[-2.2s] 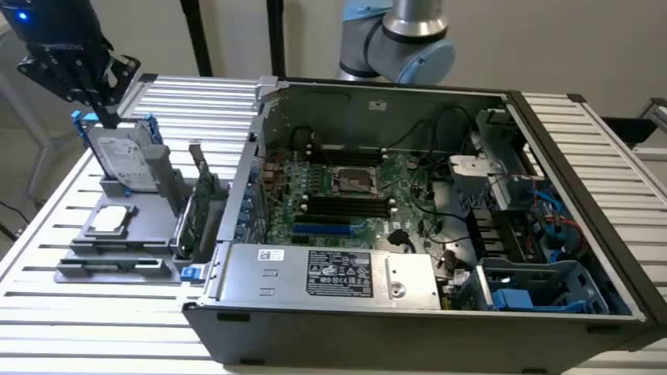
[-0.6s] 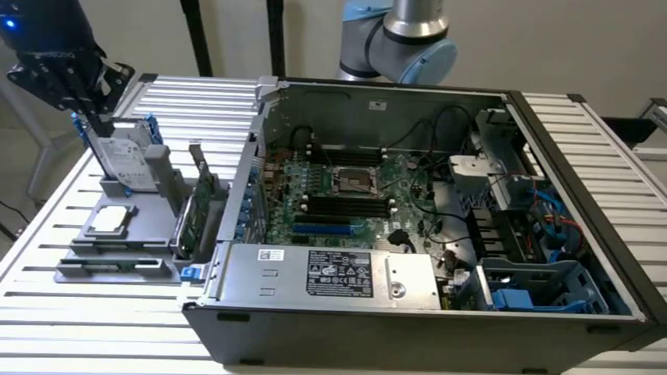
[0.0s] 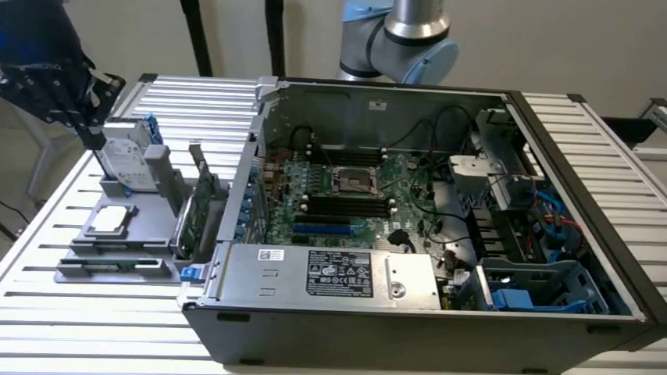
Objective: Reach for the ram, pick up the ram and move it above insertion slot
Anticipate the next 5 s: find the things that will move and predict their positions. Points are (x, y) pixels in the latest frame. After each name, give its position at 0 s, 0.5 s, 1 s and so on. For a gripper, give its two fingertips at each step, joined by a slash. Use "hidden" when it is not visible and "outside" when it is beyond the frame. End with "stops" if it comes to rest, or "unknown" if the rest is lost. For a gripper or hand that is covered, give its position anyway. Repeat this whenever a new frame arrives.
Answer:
gripper: (101, 144)/(101, 144) (94, 152)/(93, 152) (87, 159)/(86, 159) (81, 162)/(81, 162) (77, 164)/(77, 164) stops

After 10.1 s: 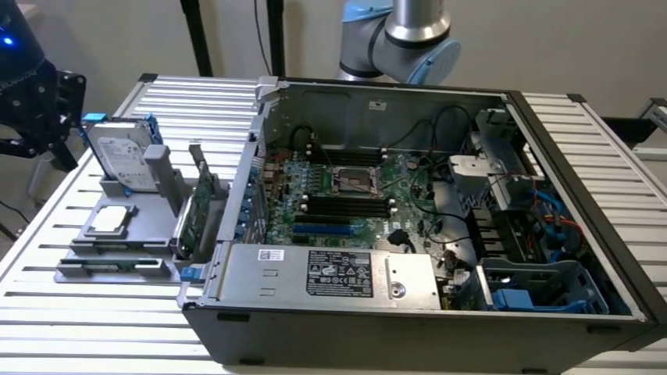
gripper: (69, 167)/(69, 167) (69, 167)/(69, 167) (69, 167)/(68, 168) (68, 168)/(68, 168) (68, 168)/(68, 168) (68, 168)/(68, 168) (68, 168)/(68, 168) (70, 168)/(70, 168) (73, 169)/(72, 170) (78, 169)/(70, 181) (82, 172)/(69, 193)

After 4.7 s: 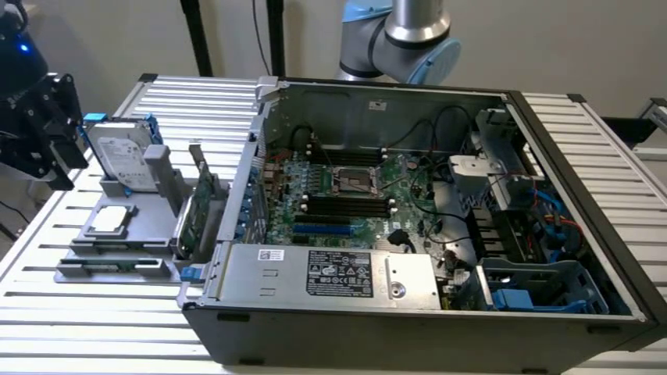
gripper: (80, 169)/(69, 186) (83, 175)/(70, 196) (84, 183)/(73, 204) (85, 191)/(74, 213) (87, 199)/(76, 221) (88, 207)/(78, 229) (90, 214)/(80, 236) (92, 221)/(82, 243) (95, 226)/(85, 248) (99, 230)/(89, 253) (104, 234)/(95, 257)

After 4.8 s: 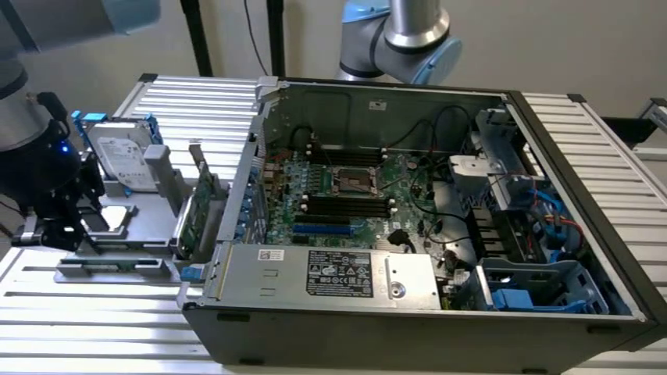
gripper: (102, 233)/(93, 255) (107, 237)/(98, 259) (111, 239)/(102, 261) (114, 242)/(105, 264) (116, 246)/(108, 267) (119, 249)/(111, 271) (121, 253)/(113, 274) (123, 257)/(116, 278) (123, 257)/(116, 278) (121, 264)/(119, 272) (122, 265)/(119, 272)

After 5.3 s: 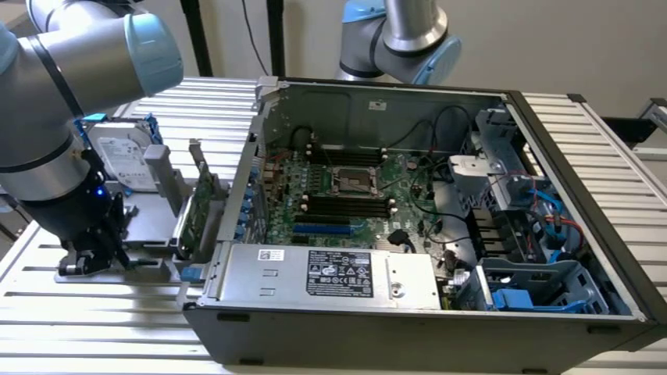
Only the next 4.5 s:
green RAM stick: (110, 265) (110, 265) (110, 264) (110, 263) (105, 257) (100, 250) (96, 242) (102, 231) (108, 221) (114, 210)
gripper: (121, 267)/(120, 269) (121, 268)/(120, 269) (120, 267)/(120, 269) (119, 266)/(119, 268) (117, 263)/(116, 265) (111, 254)/(110, 256) (107, 245)/(106, 247) (110, 234)/(109, 236) (121, 223)/(120, 225) (132, 211)/(131, 213)

